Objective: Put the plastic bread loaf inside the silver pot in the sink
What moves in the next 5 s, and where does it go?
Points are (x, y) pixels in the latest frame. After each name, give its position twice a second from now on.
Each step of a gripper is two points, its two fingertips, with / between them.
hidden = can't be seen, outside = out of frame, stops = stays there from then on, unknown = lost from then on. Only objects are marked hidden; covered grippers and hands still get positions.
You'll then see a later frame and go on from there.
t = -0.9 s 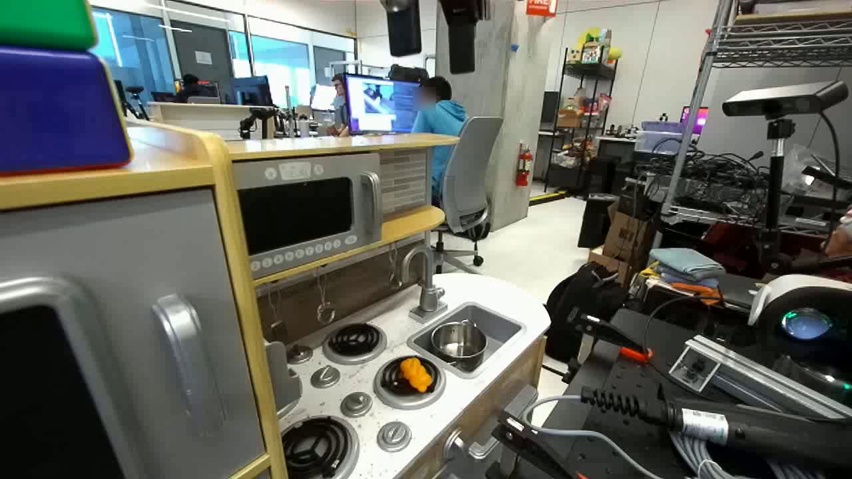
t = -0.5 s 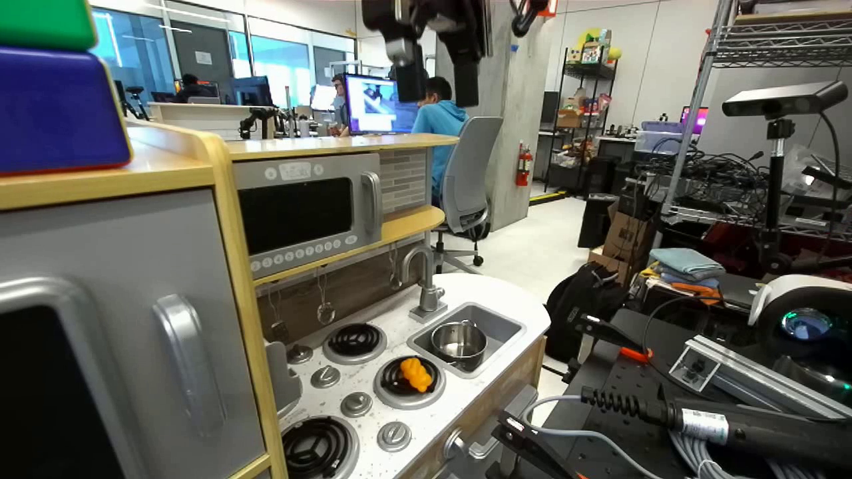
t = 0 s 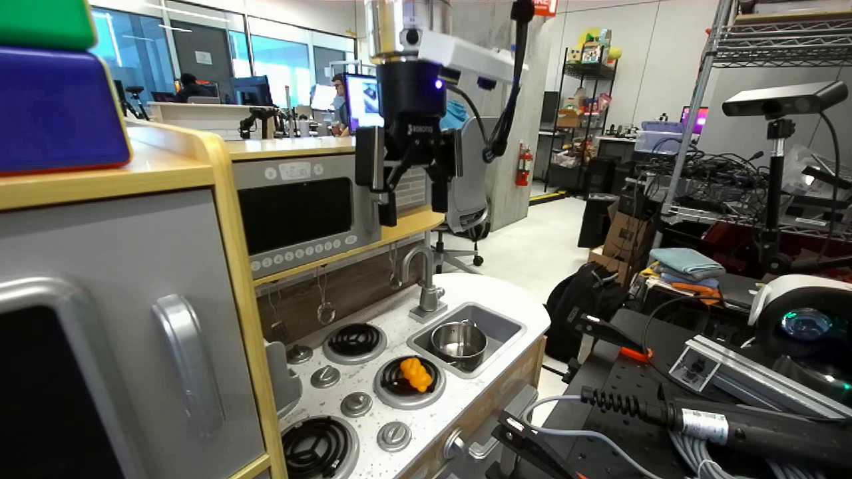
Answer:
orange plastic bread loaf: (415, 374) (415, 374) (415, 374) (415, 374) (415, 374) (415, 374) (415, 374) (414, 374) (411, 371) (426, 309) (470, 311)
gripper: (439, 212)/(392, 224) (432, 230)/(385, 244) (422, 234)/(371, 246) (434, 286)/(386, 300) (430, 336)/(384, 349) (434, 352)/(390, 367) (431, 358)/(388, 373) (423, 367)/(398, 376) (418, 364)/(398, 371) (435, 304)/(416, 306) (479, 306)/(461, 307)

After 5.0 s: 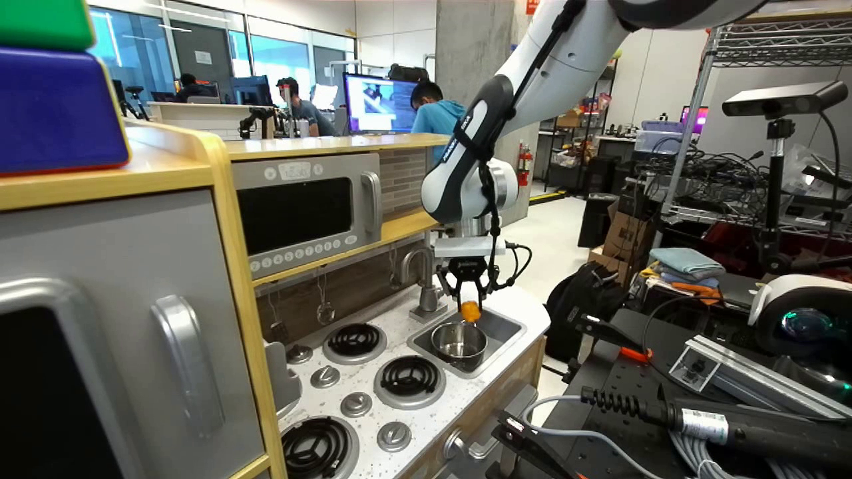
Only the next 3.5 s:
orange plastic bread loaf: (470, 311) (460, 318) (466, 326) (465, 340) (460, 350) stops
gripper: (479, 306)/(461, 307) (471, 318)/(454, 318) (478, 328)/(461, 328) (485, 326)/(467, 326) (489, 317)/(455, 316) (495, 302)/(457, 310) (513, 298)/(473, 314) unknown

